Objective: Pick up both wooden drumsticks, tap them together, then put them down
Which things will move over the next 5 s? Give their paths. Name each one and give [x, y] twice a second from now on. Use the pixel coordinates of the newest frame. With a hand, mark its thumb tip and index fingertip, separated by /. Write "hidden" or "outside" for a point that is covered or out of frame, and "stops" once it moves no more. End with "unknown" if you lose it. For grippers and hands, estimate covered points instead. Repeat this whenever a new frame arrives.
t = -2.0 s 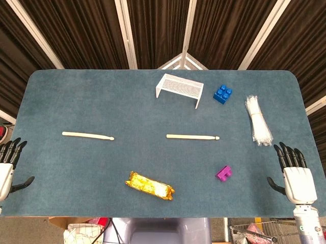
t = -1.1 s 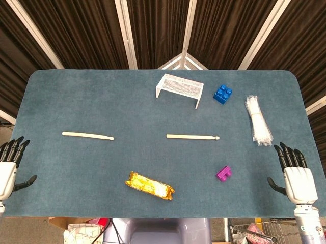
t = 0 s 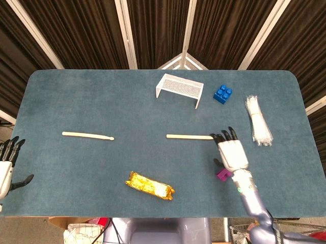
wooden drumstick: [193, 137] [193, 137] [193, 137] [193, 137] [193, 137] [193, 138] [193, 138] [191, 138] [187, 138] [184, 133] [188, 125]
left robot hand: [33, 175]/[24, 140] [32, 174]/[23, 140] [30, 174]/[21, 140] [32, 174]/[25, 140] [34, 174]/[27, 140] [35, 174]/[28, 140] [35, 174]/[29, 140] [35, 174]/[29, 140] [35, 174]/[28, 140] [36, 168]/[32, 135] [46, 156]/[50, 127]
right robot hand: [214, 160]/[210, 135] [191, 147]/[186, 128] [195, 142]/[191, 126] [197, 141]/[194, 128] [197, 141]/[194, 130] [197, 141]/[194, 131] [197, 141]/[193, 131] [194, 142]/[191, 132] [192, 142]/[189, 134] [188, 137]/[187, 130] [191, 130]/[193, 124]

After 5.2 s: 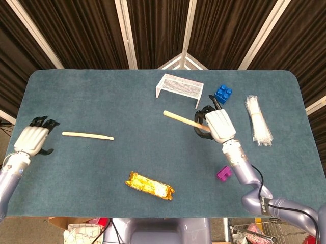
wooden drumstick: [88, 135] [88, 135] [88, 136] [88, 138] [88, 142] [88, 142] [85, 141] [84, 140] [88, 137] [93, 132] [112, 131]
wooden drumstick: [192, 123] [201, 119] [206, 118] [211, 116] [214, 116] [214, 116] [214, 116] [214, 116] [213, 113] [209, 110] [178, 97]
left robot hand: [53, 150]/[60, 124] [75, 143]/[80, 127] [80, 141]/[84, 127] [81, 144]/[84, 134] [80, 145]/[83, 137] [81, 145]/[84, 138] [79, 146]/[81, 138] [78, 145]/[80, 137] [82, 141]/[84, 134] [88, 136]/[89, 129] [107, 136]/[107, 129]
right robot hand: [195, 128]/[197, 121] [203, 124]/[206, 117] [208, 123]/[211, 117] [212, 121]/[215, 115] [214, 121]/[218, 115] [215, 121]/[219, 115] [214, 121]/[218, 115] [215, 120]/[219, 115] [213, 118]/[217, 113] [210, 115]/[213, 109] [181, 103]/[185, 96]

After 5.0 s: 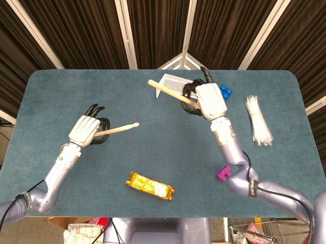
wooden drumstick: [112, 131] [125, 134] [135, 130] [133, 126] [133, 119] [139, 118] [143, 116] [144, 113] [143, 113] [138, 116] [111, 122]
wooden drumstick: [178, 97] [165, 100] [161, 103] [163, 104] [164, 105] [162, 106] [162, 106] [162, 107] [161, 107] [168, 105] [178, 111]
left robot hand: [107, 136]/[107, 129] [121, 138]/[120, 132] [130, 136]/[128, 129] [129, 133]/[127, 126] [129, 127]/[127, 121] [134, 125]/[132, 119] [139, 124]/[136, 117] [139, 121]/[137, 115] [139, 121]/[136, 115] [132, 123]/[130, 117] [105, 127]/[105, 121]
right robot hand: [181, 103]/[185, 96] [170, 105]/[171, 98] [166, 108]/[167, 101] [168, 108]/[169, 101] [169, 109]/[169, 102] [167, 111]/[167, 103] [167, 111]/[167, 104] [167, 111]/[167, 104] [167, 112]/[167, 104] [173, 110]/[174, 103] [183, 115]/[184, 108]

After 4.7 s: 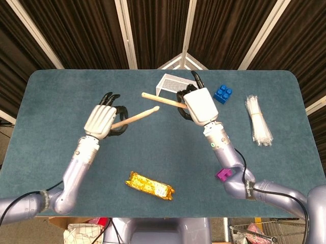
wooden drumstick: [133, 119] [96, 124] [96, 132] [95, 137] stops
wooden drumstick: [173, 103] [182, 115] [180, 127] [180, 131] [183, 129] [187, 127] [190, 127] [194, 127] [194, 127] [197, 132] [197, 133]
left robot hand: [127, 126]/[125, 119] [90, 129]/[91, 122] [90, 136]/[92, 129] [90, 141]/[93, 133] [89, 139]/[92, 132] [86, 138]/[92, 126] [80, 134]/[88, 115] [67, 128]/[73, 105] [64, 129]/[70, 106] [63, 130]/[69, 106] [59, 135]/[66, 108]
right robot hand: [178, 108]/[179, 101] [187, 119]/[187, 113] [185, 131]/[183, 122] [185, 135]/[181, 126] [188, 133]/[185, 124] [191, 131]/[188, 122] [194, 130]/[190, 119] [197, 130]/[192, 119] [197, 130]/[192, 120] [202, 128]/[197, 115] [220, 121]/[218, 97]

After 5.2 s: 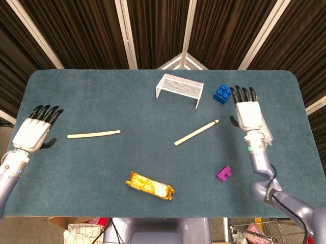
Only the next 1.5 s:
left robot hand: [56, 139]/[63, 110] [46, 156]/[54, 126] [41, 171]/[46, 140] [38, 182]/[37, 150]
right robot hand: [231, 116]/[231, 88] [254, 134]/[258, 104] [268, 157]/[271, 126] [277, 180]/[279, 147]

